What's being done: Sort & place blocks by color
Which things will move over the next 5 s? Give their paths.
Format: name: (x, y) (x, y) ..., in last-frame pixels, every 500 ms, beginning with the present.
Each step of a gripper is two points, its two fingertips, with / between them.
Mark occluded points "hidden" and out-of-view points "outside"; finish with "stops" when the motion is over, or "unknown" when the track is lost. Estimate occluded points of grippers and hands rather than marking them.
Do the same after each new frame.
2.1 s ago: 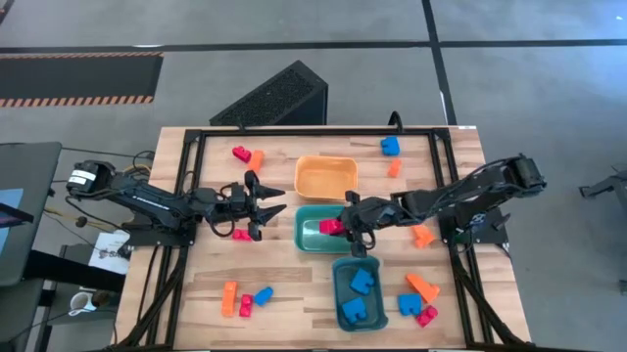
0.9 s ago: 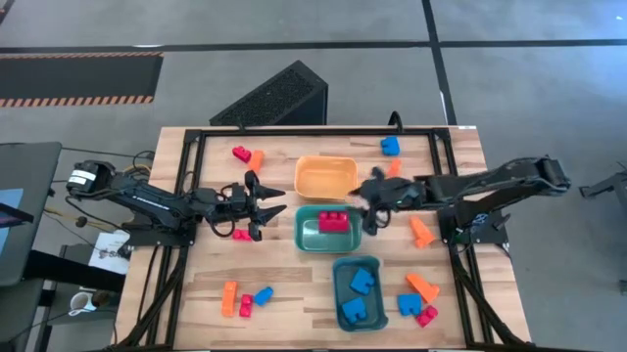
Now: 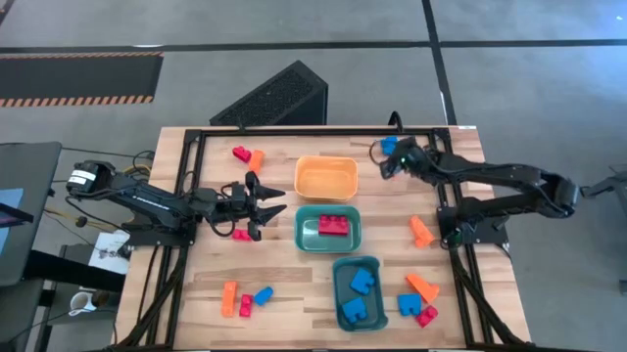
small orange block: (395, 168) (395, 168) (387, 168) (380, 167) (372, 166) (361, 175) (349, 184) (340, 188) (336, 186) stops
robot's left gripper: (285, 193)/(286, 205) (284, 190)/(286, 201) (281, 185)/(283, 197) (282, 186)/(284, 197) (282, 186)/(284, 197) (281, 185)/(284, 197) (281, 185)/(284, 196) (282, 186)/(284, 198) (276, 173)/(282, 180) (249, 157)/(267, 163) (250, 162)/(268, 167)
robot's right gripper: (389, 157)/(402, 153) (391, 161)/(404, 159) (384, 167)/(394, 165) (383, 169)/(388, 168) (367, 164)/(371, 162) (349, 169)/(353, 166) (340, 172)/(344, 168) (342, 175)/(351, 164) (365, 180)/(370, 169) stops

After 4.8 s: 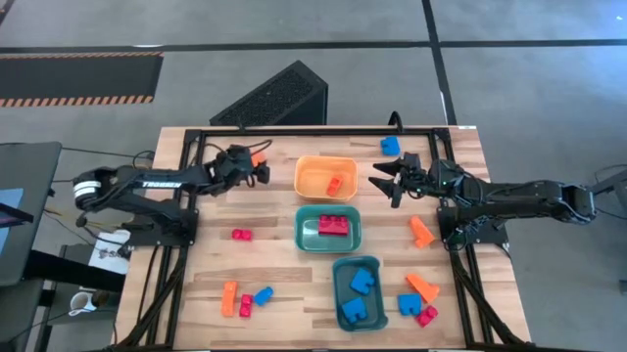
long orange block: (255, 163) (258, 162) (283, 164) (306, 171) (316, 181) stops
small red block: hidden (241, 154) (241, 154) (241, 154) (241, 154) (241, 154) (241, 154) (245, 154) (253, 150) (256, 148) hidden
robot's left gripper: (248, 156)/(266, 162) (255, 167)/(268, 170) (276, 160)/(281, 163) (309, 176)/(312, 180) (314, 168)/(325, 184) (263, 141)/(277, 153) (239, 142)/(253, 149) (238, 151)/(251, 158) (242, 154)/(252, 159) (239, 145)/(249, 153) (250, 146)/(261, 158)

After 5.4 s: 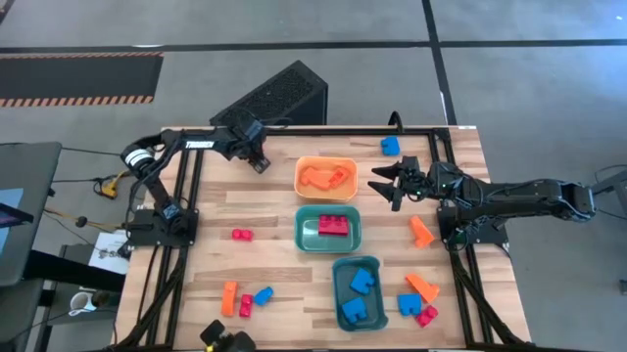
small red block: hidden (263, 149) (262, 147) (262, 147) hidden (302, 176) (315, 213) (317, 235) (316, 242) stops
robot's left gripper: (252, 150)/(257, 156) (259, 164)/(259, 164) (260, 136)/(266, 143) (254, 139)/(271, 148) (264, 142)/(270, 145) (295, 152)/(300, 158) (322, 212)/(325, 221) (326, 208)/(333, 227) (317, 190)/(323, 208) (310, 181)/(313, 196) (310, 188)/(313, 202)
robot's right gripper: (367, 182)/(372, 170) (367, 183)/(371, 171) (367, 183)/(371, 170) (367, 182)/(371, 170) (367, 182)/(371, 170) (367, 183)/(371, 171) (371, 182)/(373, 169) (373, 178)/(375, 165) (382, 152)/(396, 145) (388, 136)/(403, 132) (380, 143)/(394, 140)

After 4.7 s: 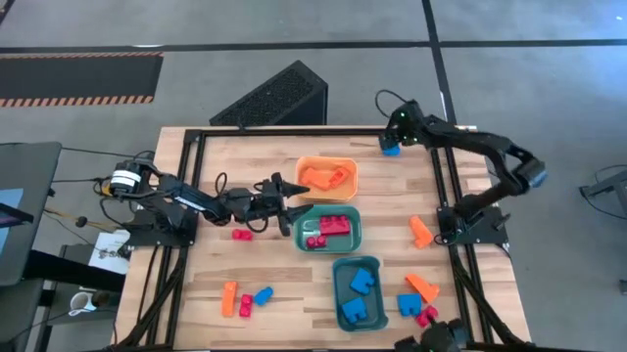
blue block: (390, 146) (389, 149) (388, 152) (384, 154) (382, 156) (392, 156) (386, 166) (378, 196) (369, 226) (362, 244) (355, 259)
robot's right gripper: (385, 139)/(400, 136) (380, 145)/(394, 141) (379, 149)/(393, 144) (384, 158)/(398, 153) (382, 161)/(392, 158) (390, 153)/(391, 153) (380, 161)/(380, 161) (371, 211)/(371, 211) (368, 232)/(368, 232) (369, 240)/(369, 240) (366, 277)/(366, 276)

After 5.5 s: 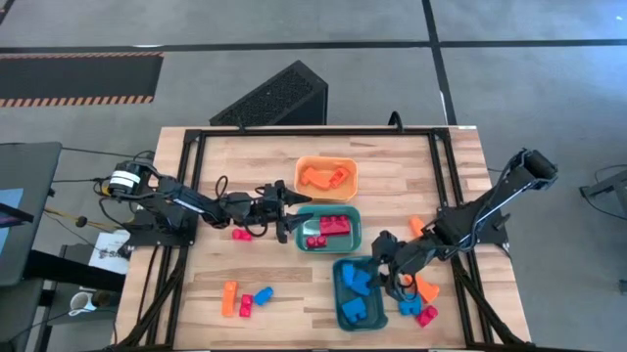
robot's left gripper: (312, 199)/(314, 213) (312, 199)/(314, 213) (312, 199)/(314, 213) (313, 199)/(315, 213) (314, 210)/(314, 224) (307, 235)/(308, 251) (300, 251)/(300, 269) (299, 248)/(300, 265) stops
robot's right gripper: (366, 284)/(366, 267) (366, 285)/(366, 266) (366, 284)/(365, 265) (367, 284)/(366, 264) (361, 272)/(364, 253) (355, 252)/(362, 235) (352, 256)/(358, 239) (350, 272)/(356, 253) (343, 282)/(346, 260) stops

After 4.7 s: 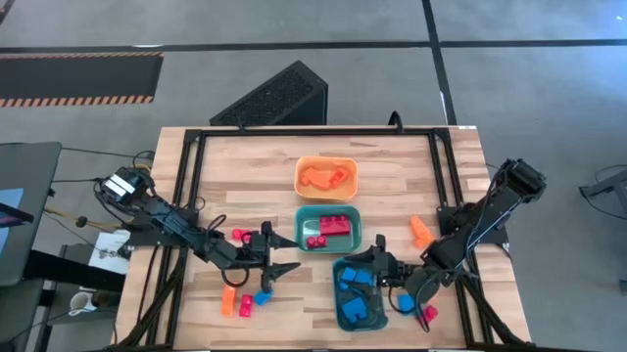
small red block: (242, 235) (242, 235) (242, 235) (242, 235) (242, 235) (242, 235) (242, 235) (242, 235) (243, 235) (246, 233) (252, 226)
robot's left gripper: (300, 246)/(301, 263) (300, 245)/(301, 263) (300, 245)/(301, 263) (299, 247)/(300, 265) (292, 245)/(291, 263) (256, 224)/(259, 240) (248, 226)/(252, 240) (245, 221)/(251, 235) (246, 222)/(251, 236) (247, 223)/(251, 232) (256, 222)/(258, 226)
robot's right gripper: (341, 281)/(345, 259) (342, 282)/(345, 260) (342, 285)/(344, 262) (341, 284)/(343, 261) (346, 291)/(347, 267) stops

